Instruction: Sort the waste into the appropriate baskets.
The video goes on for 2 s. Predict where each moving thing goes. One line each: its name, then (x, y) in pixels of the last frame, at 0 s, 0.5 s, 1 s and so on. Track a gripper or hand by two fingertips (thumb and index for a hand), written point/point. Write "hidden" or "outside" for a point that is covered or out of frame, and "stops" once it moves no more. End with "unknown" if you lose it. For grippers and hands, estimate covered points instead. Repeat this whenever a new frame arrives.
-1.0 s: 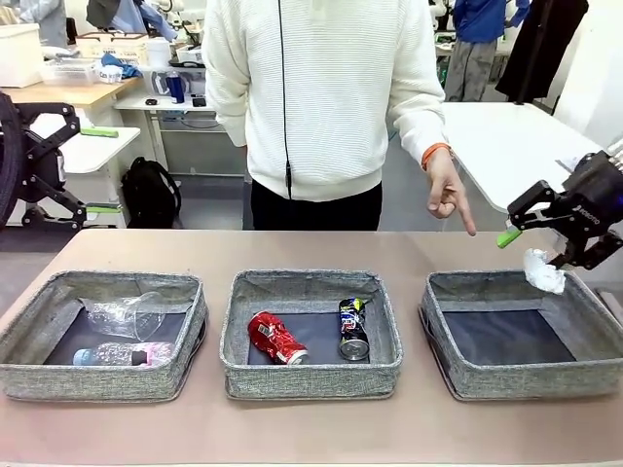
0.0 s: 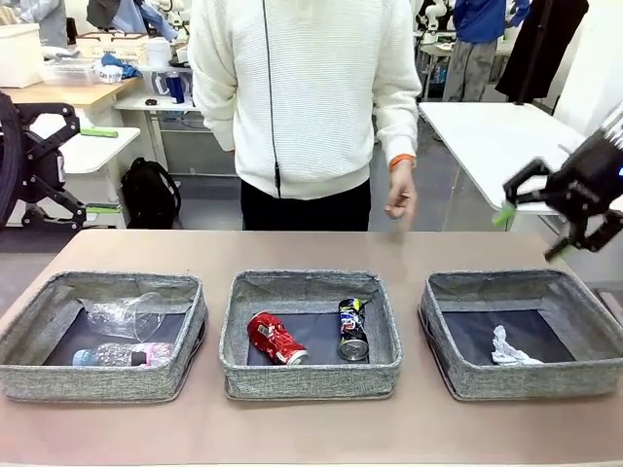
human hand: (387, 208)/(404, 231) (373, 220)/(386, 240) (359, 232)/(368, 249) (348, 242)/(355, 258) (351, 245)/(357, 261)
robot's right gripper: (546, 257)/(497, 222) (550, 207)/(543, 133) (556, 256)/(559, 187) (557, 248)/(563, 176) (558, 248)/(564, 176)

